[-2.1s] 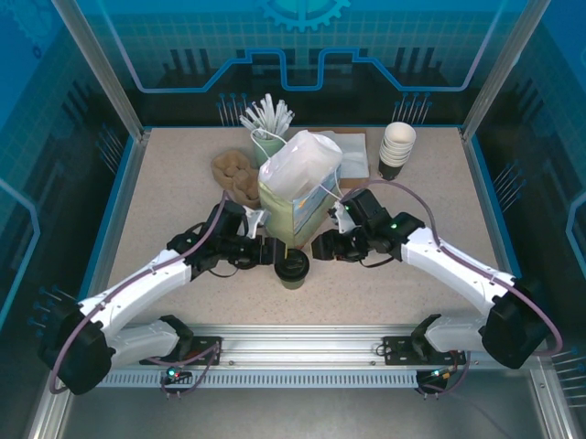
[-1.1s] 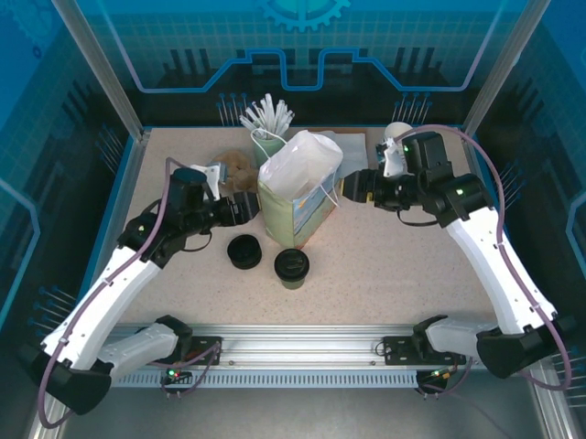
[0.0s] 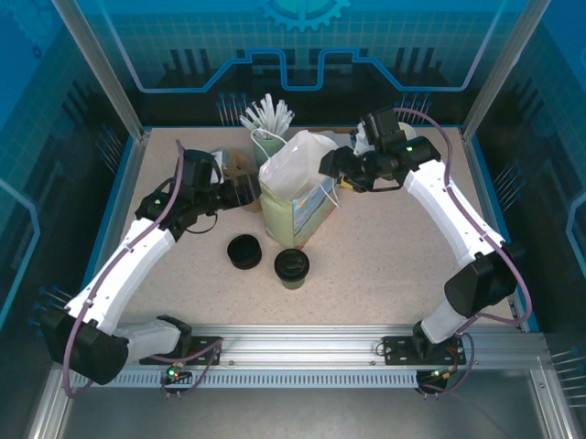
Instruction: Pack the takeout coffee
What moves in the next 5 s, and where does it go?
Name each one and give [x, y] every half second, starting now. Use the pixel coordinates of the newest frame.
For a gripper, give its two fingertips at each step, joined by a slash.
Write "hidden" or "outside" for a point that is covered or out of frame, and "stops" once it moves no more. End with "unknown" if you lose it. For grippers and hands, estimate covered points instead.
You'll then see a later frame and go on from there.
green paper bag with white handles: [299, 189] [301, 190] [306, 190] [324, 197] [342, 204] [356, 209] [362, 209] stops
robot's left gripper: [231, 193]/[257, 186] [217, 192]/[235, 181] [259, 198]/[274, 190] [277, 205]/[290, 199] [301, 219]/[314, 214] [323, 235]/[337, 230] [299, 218]/[315, 213] [231, 197]/[250, 187] [229, 189]/[247, 180] [232, 193]/[246, 187] [234, 192]/[246, 186]
robot's right gripper: [321, 173]/[338, 182] [324, 173]/[339, 182] [323, 174]/[337, 181] [338, 171]/[351, 178] [360, 181]/[373, 186] [381, 182]/[395, 188] [393, 168]/[410, 175] [406, 169]/[423, 175] [403, 194]/[419, 201] [400, 200]/[417, 206] [400, 201]/[416, 207]

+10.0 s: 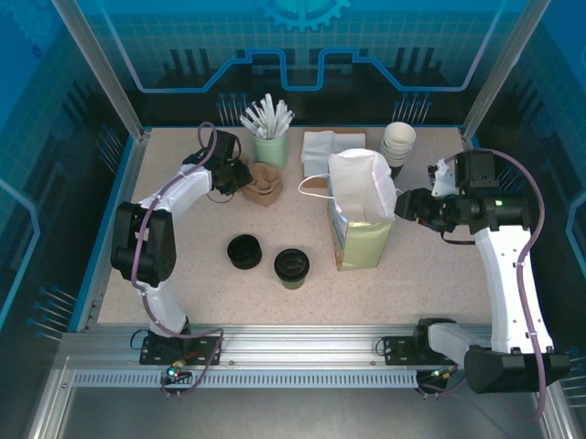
brown pulp cup carrier: [246, 170] [244, 168] [240, 164] [236, 149] [233, 114] [289, 131] [320, 145] [324, 145] [337, 148] [335, 175] [330, 191]
robot's left gripper: [242, 183]/[247, 180] [243, 179]/[244, 178] [238, 173]/[239, 173] [230, 159]/[231, 158] [228, 135]/[229, 135] [277, 154]/[277, 154] [301, 165]/[301, 166] [305, 166]/[305, 166] [290, 153]/[299, 165] [307, 153]/[318, 180] [324, 177]/[334, 208]
robot's right gripper: [397, 209]/[413, 215] [397, 210]/[413, 217] [397, 210]/[413, 217] [402, 192]/[417, 198] [392, 162]/[401, 163] [367, 167]/[371, 163] [361, 174]/[362, 169] [360, 174]/[361, 173] [370, 172]/[371, 172] [363, 192]/[363, 192] [353, 207]/[353, 207]

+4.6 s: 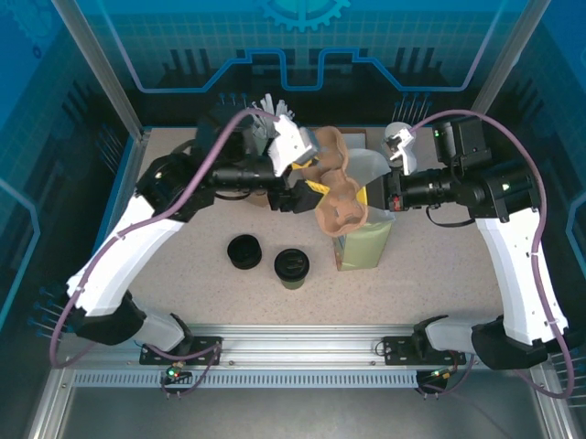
brown pulp cup carrier: [333, 181] [329, 194] [328, 197] [328, 198] [328, 197] [329, 185] [332, 175] [336, 172] [340, 173] [349, 186] [355, 205]
robot's left gripper: [317, 162]/[328, 189] [323, 176]/[333, 207] [324, 180]/[333, 206] [324, 182]/[333, 208] [326, 185]/[333, 205] [329, 180]/[336, 197] [328, 164]/[337, 178] [331, 164]/[339, 178] [333, 162]/[342, 176] [344, 174]/[350, 188] [357, 199]/[361, 211]
robot's right gripper: [360, 197]/[360, 197] [352, 208]/[353, 208] [351, 209]/[352, 209] [353, 210]/[354, 210] [354, 210]/[355, 210] [378, 197]/[392, 198] [393, 203]/[410, 206] [390, 191]/[408, 193] [387, 191]/[394, 192] [392, 193]/[392, 193] [388, 200]/[389, 200]

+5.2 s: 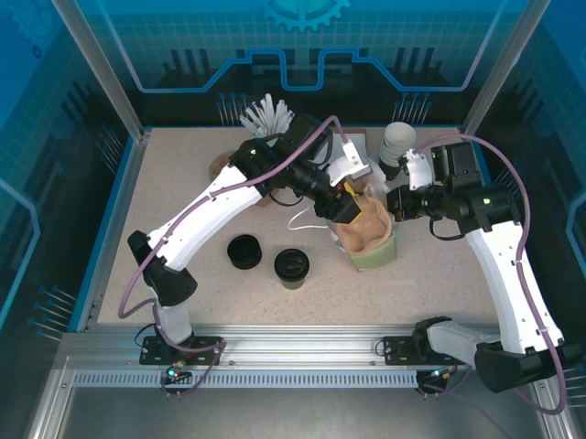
green paper bag with white handles: [362, 217] [355, 230] [352, 233] [352, 235] [352, 237] [356, 236] [359, 238] [362, 239] [364, 237] [365, 233] [364, 229]
brown pulp cup carrier: [358, 213] [350, 218] [350, 220] [349, 226] [350, 231] [352, 234] [356, 236] [362, 236] [363, 238] [361, 238] [358, 235]
robot's left gripper: [357, 204]/[362, 216] [348, 211]/[353, 222] [347, 215]/[352, 225] [344, 219]/[349, 230] [347, 226]/[352, 239] [348, 229]/[352, 242] [355, 236]/[359, 249] [362, 231]/[366, 246] [361, 225]/[367, 248] [359, 207]/[368, 233] [338, 207]/[349, 232]
robot's right gripper: [388, 201]/[388, 201] [380, 210]/[381, 210] [377, 216]/[378, 216] [377, 216]/[377, 216] [377, 219]/[378, 219] [386, 220]/[387, 220] [392, 222]/[392, 222] [394, 224]/[395, 224] [395, 224]/[396, 224] [397, 221]/[398, 221] [392, 229]/[392, 229]

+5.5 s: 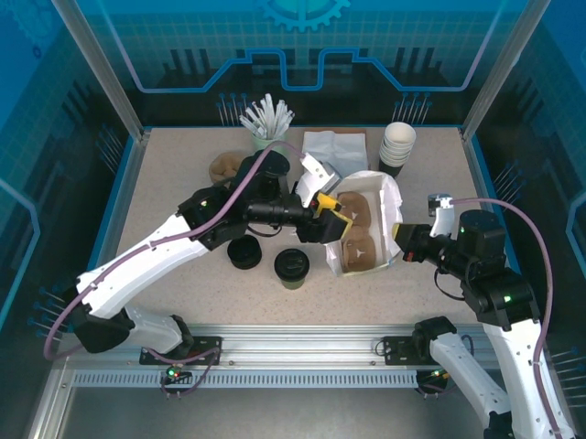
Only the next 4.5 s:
robot's left gripper: [341, 209]/[352, 225] [371, 213]/[385, 219] [364, 227]/[378, 231] [356, 236]/[370, 239] [354, 241]/[368, 243] [348, 254]/[360, 256] [348, 258]/[359, 259] [349, 263]/[361, 264] [351, 268]/[362, 269] [351, 268]/[363, 269]
robot's right gripper: [395, 226]/[396, 226] [402, 224]/[402, 224] [401, 228]/[401, 228] [396, 231]/[396, 232] [391, 232]/[391, 232] [390, 233]/[390, 233] [387, 232]/[387, 232] stops

